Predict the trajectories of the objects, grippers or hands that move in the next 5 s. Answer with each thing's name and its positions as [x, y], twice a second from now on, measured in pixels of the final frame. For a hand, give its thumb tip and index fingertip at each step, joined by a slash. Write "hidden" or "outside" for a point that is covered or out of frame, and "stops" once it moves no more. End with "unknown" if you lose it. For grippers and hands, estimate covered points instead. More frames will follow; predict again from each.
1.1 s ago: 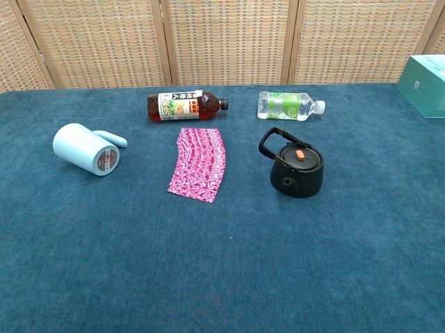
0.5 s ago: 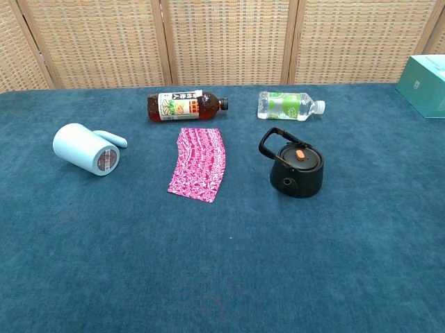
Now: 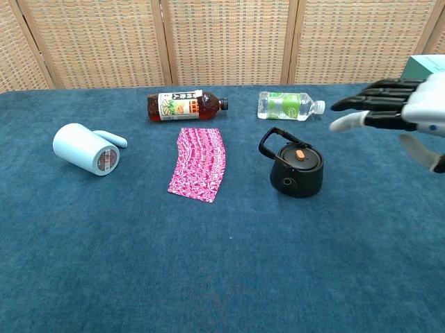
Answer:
black kettle: [296, 169] [296, 169] [299, 167] [314, 162] [333, 157] [341, 157] stops
black kettle lid with orange knob: [300, 157] hidden hidden [319, 152] [338, 147] [345, 146] stops
five-fingered robot hand: [401, 137]/[331, 128] [284, 158]/[245, 155] [295, 162]/[260, 160] [317, 152]/[286, 145] [348, 134]/[311, 122] [364, 127]/[324, 109] [349, 130]/[337, 118] [339, 139]/[330, 131] [339, 143]/[332, 135] [343, 146]/[336, 138] [343, 148]/[338, 142]

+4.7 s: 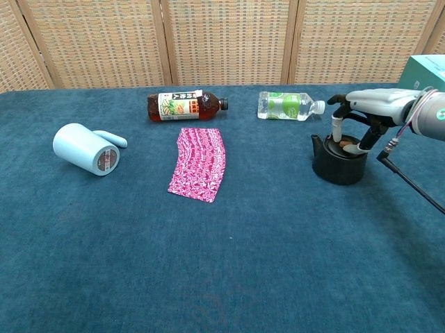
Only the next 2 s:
black kettle lid with orange knob: [345, 146] [345, 146] [343, 142] [327, 153] [337, 214]
five-fingered robot hand: [344, 148]/[337, 141] [343, 147]/[339, 142] [343, 139]/[337, 133] [328, 151]/[320, 145] [338, 214]/[327, 210]

